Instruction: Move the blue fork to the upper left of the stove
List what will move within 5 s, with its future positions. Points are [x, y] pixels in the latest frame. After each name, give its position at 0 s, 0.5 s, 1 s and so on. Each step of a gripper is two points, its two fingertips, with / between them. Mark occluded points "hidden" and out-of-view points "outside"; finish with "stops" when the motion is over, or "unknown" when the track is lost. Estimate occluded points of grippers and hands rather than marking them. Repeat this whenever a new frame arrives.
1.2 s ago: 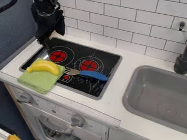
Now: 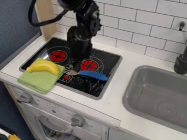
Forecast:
blue-handled fork: [87, 74] [87, 74] [87, 74] [87, 74] [85, 64] [81, 51] [77, 42] [72, 39] [68, 43] [67, 45] [66, 46]
black robot gripper: [75, 71]/[86, 59] [79, 78]/[87, 67] [82, 80]/[88, 70] [85, 78]/[88, 72] [83, 68]/[85, 63] [79, 56]/[81, 51] [74, 47]/[77, 42] [69, 45]/[72, 40] [67, 48]/[70, 42] [65, 50]/[71, 43] [63, 52]/[71, 44]

